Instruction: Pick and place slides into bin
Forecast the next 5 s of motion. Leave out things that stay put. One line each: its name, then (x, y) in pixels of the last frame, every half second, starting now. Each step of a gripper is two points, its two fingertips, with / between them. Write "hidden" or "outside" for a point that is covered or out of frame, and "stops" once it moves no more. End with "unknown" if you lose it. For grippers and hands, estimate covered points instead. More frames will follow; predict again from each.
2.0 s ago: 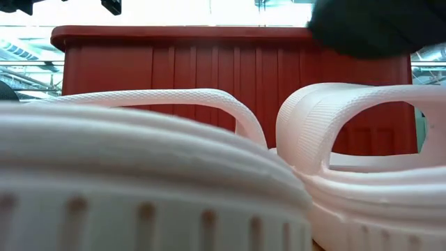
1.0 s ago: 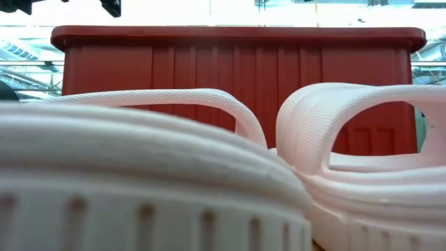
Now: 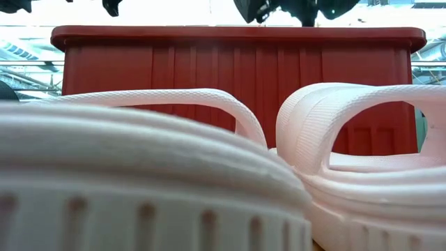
black slide sandal: (268, 6) (260, 15) (252, 24) (256, 3) (255, 15) hidden hidden hidden hidden hidden hidden
left gripper: (114, 16)/(29, 12) (115, 20)/(34, 12) (116, 24)/(39, 12) (116, 24)/(39, 12) (116, 24)/(39, 12) (116, 23)/(39, 12) (116, 23)/(39, 12) (116, 24)/(39, 12) stops
right gripper: (249, 22)/(261, 21) (249, 25)/(260, 26) (249, 28)/(259, 31) (254, 13)/(266, 14) (252, 17)/(263, 20) (259, 27)/(270, 29) (266, 36)/(276, 38) (263, 47)/(274, 49) (265, 73)/(275, 75) (263, 94)/(274, 96) (263, 103)/(274, 105)

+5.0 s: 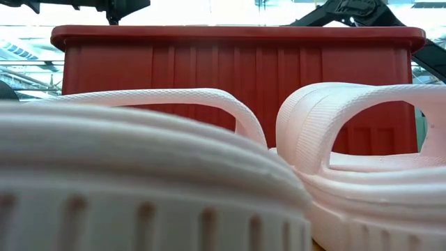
left gripper: (115, 27)/(38, 13) (115, 27)/(38, 13) (115, 27)/(38, 13) (115, 27)/(38, 13) (115, 27)/(38, 13) (115, 27)/(38, 13) (115, 27)/(38, 13) (120, 20)/(39, 11) (127, 14)/(40, 7) (129, 10)/(36, 3) outside
right gripper: (263, 103)/(274, 105) (262, 105)/(278, 107) (260, 107)/(283, 109) (256, 98)/(283, 99) (252, 81)/(281, 83) (249, 54)/(280, 56) (251, 31)/(277, 32) outside outside outside outside

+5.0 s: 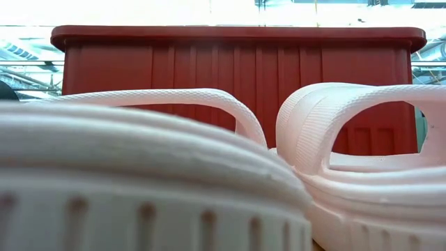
pink slide sandal: (145, 176) (145, 176) (145, 176) (145, 176) (145, 176) (145, 176) (146, 174) (145, 178) (158, 159) (141, 58) (150, 9)
left gripper: outside (117, 15)/(111, 0) (122, 25)/(111, 0) (129, 57)/(111, 21) (135, 95)/(111, 50) (142, 111)/(119, 59) (147, 118)/(112, 95) (154, 125)/(113, 109) (150, 128)/(124, 94) outside outside

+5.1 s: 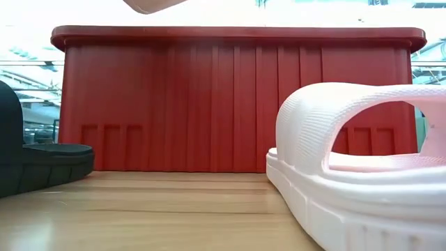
pink slide sandal: (155, 1) (164, 1) (188, 18) hidden hidden hidden hidden hidden hidden hidden hidden
left gripper: outside outside (166, 17)/(155, 18) (183, 43)/(171, 45) (183, 70)/(171, 71) (181, 75)/(170, 77) (185, 100)/(173, 101) (192, 108)/(170, 109) (197, 100)/(168, 102) (200, 87)/(170, 89) (200, 71)/(169, 73)
right gripper: outside outside outside (263, 27)/(291, 28) (265, 31)/(298, 33) (268, 35)/(301, 38) (270, 37)/(302, 39) stops

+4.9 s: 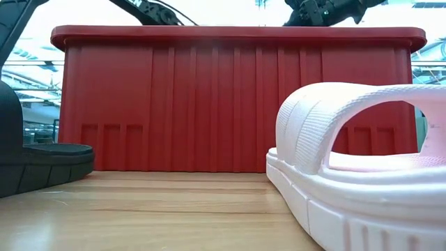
left gripper: (202, 77)/(171, 78) (194, 50)/(164, 52) (184, 28)/(159, 28) outside outside outside outside outside outside outside outside
right gripper: (273, 39)/(305, 42) (269, 32)/(302, 35) (270, 13)/(299, 25) outside outside outside (327, 25)/(365, 1) (336, 54)/(388, 7) (350, 68)/(408, 16) (364, 81)/(429, 24) (375, 124)/(425, 91)

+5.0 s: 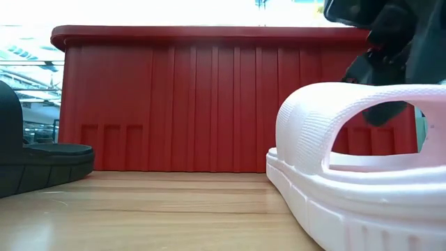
pink slide sandal: (373, 173) (379, 178) (359, 120) (333, 46) (314, 23) (297, 13) (279, 3) (257, 16) (246, 35) (244, 45) hidden
left gripper: outside outside outside outside outside outside outside outside (185, 15)/(151, 11) (183, 19)/(151, 15) (180, 28)/(144, 24)
right gripper: (375, 124)/(425, 91) (367, 136)/(426, 102) outside outside outside outside outside (256, 7)/(280, 18) (252, 22)/(275, 29) (247, 32)/(269, 37) (237, 33)/(270, 38)

